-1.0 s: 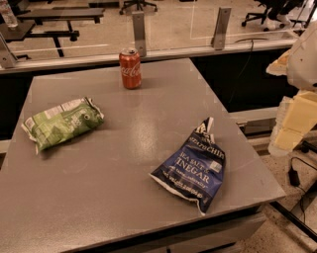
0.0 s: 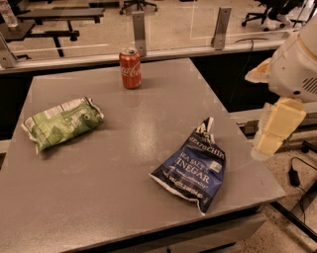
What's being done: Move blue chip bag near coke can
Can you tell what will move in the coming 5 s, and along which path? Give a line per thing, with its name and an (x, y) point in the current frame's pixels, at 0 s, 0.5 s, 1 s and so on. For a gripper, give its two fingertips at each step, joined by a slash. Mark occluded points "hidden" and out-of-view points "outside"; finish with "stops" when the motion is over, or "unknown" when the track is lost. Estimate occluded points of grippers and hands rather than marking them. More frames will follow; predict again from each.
blue chip bag: (193, 168) (193, 168) (193, 168) (194, 168) (195, 167) (191, 153) (181, 139) (173, 116) (168, 98) (162, 88) (164, 88)
robot gripper with yellow fingers: (246, 78)/(258, 156) (219, 97)/(237, 175) (200, 109)/(225, 187) (190, 120)/(216, 186) (192, 136)/(208, 167) (189, 128)/(198, 147) (180, 116)/(185, 130) (173, 94)/(178, 107) (169, 77)/(172, 89) (165, 68)/(167, 80) (162, 66)/(165, 81)

